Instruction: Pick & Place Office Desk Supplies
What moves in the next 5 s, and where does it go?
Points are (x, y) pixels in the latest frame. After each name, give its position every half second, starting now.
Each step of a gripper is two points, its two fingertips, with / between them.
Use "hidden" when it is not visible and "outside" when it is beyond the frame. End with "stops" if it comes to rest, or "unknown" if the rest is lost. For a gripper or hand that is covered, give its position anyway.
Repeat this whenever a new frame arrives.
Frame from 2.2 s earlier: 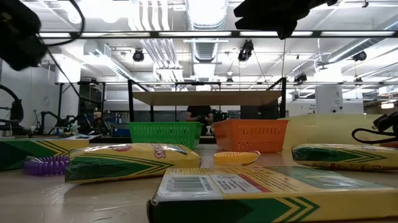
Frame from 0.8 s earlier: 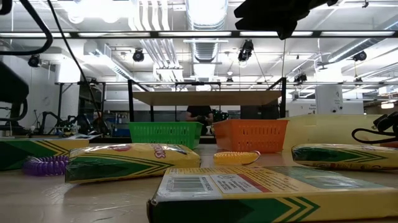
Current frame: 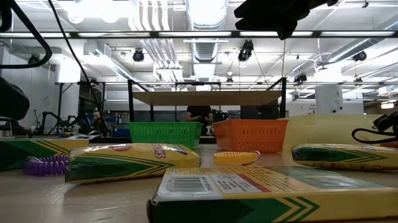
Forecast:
blue rubber band: hidden hidden hidden hidden (52, 58) (115, 56) (170, 61) (198, 91) (204, 115) (203, 132) (202, 132)
robot's left gripper: outside outside outside outside (84, 23)/(84, 23) (136, 21)/(136, 21) (170, 19)/(170, 19) (196, 50)/(196, 50) (206, 92)/(206, 92) (195, 116)/(195, 116) (195, 116)/(195, 115)

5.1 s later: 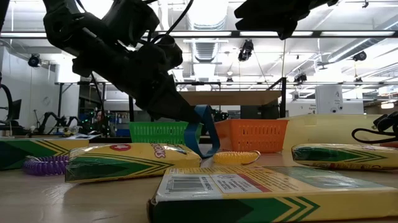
blue rubber band: (202, 132) (199, 136) (197, 139) (196, 141) (193, 147) (193, 150) (194, 150) stops
robot's left gripper: (195, 116)/(195, 115) (188, 125)/(188, 124) (177, 138)/(176, 138) (178, 138)/(176, 135) (177, 136)/(174, 132) (173, 81)/(169, 73) (158, 29)/(153, 18) (119, 25)/(110, 16) (106, 30)/(97, 24) (107, 38)/(97, 33) (99, 92)/(86, 94)

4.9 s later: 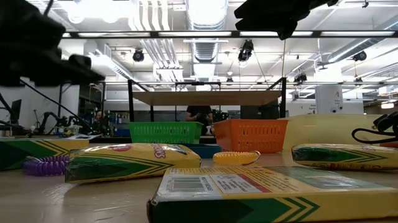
blue rubber band: (197, 151) (197, 151) (197, 151) (197, 151) (197, 151) (197, 151) (197, 151) (197, 151) (197, 151) (198, 151) (193, 143)
robot's left gripper: (103, 77)/(91, 77) (94, 103)/(80, 107) stops
robot's right gripper: (235, 17)/(236, 28) (235, 17)/(236, 28) (235, 17)/(236, 28) (234, 18)/(236, 28) (232, 17)/(233, 29) (218, 72)/(218, 77) (193, 127)/(197, 125) (188, 148)/(193, 145) (197, 159)/(200, 155) (198, 155)/(198, 155) (197, 154)/(197, 154)

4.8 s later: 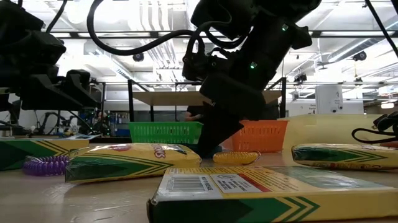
blue rubber band: (198, 151) (186, 132) (183, 104) (215, 46) (246, 36) (277, 45) (306, 69) (325, 106) hidden hidden hidden
robot's right gripper: (198, 155)/(198, 155) (182, 134)/(182, 134) (173, 69)/(173, 69) (203, 6)/(203, 6) outside (272, 6)/(272, 6) (302, 38)/(302, 38) (327, 76)/(327, 76) (336, 114)/(336, 114) stops

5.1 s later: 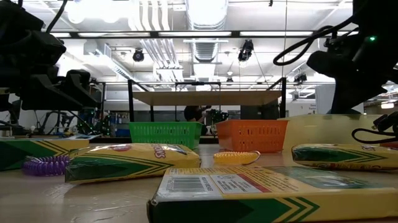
robot's left gripper: (94, 104)/(80, 107) (94, 104)/(80, 107) (94, 104)/(80, 107) (94, 104)/(80, 107) (94, 104)/(80, 107) (94, 104)/(80, 108) (94, 104)/(80, 107) (94, 104)/(80, 107) (94, 104)/(80, 107) (95, 104)/(81, 107) (96, 98)/(83, 96)
robot's right gripper: (334, 113)/(335, 113) (329, 112)/(341, 113) (317, 99)/(327, 100) (271, 48)/(280, 54) (232, 7)/(236, 14) (229, 28)/(232, 34) (278, 29)/(278, 37) (281, 31)/(281, 38) stops

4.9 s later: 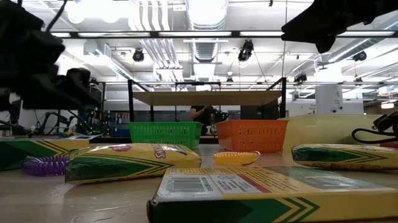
blue rubber band: hidden hidden hidden hidden hidden hidden hidden hidden (10, 172) (31, 123) (93, 48)
robot's left gripper: (95, 102)/(81, 106) (94, 67)/(80, 55) (87, 60)/(67, 47) (82, 93)/(52, 84) (42, 81)/outside (25, 135)/outside (23, 173)/outside (16, 174)/outside (10, 171)/(8, 171) (35, 94)/(34, 94) (114, 40)/(114, 40)

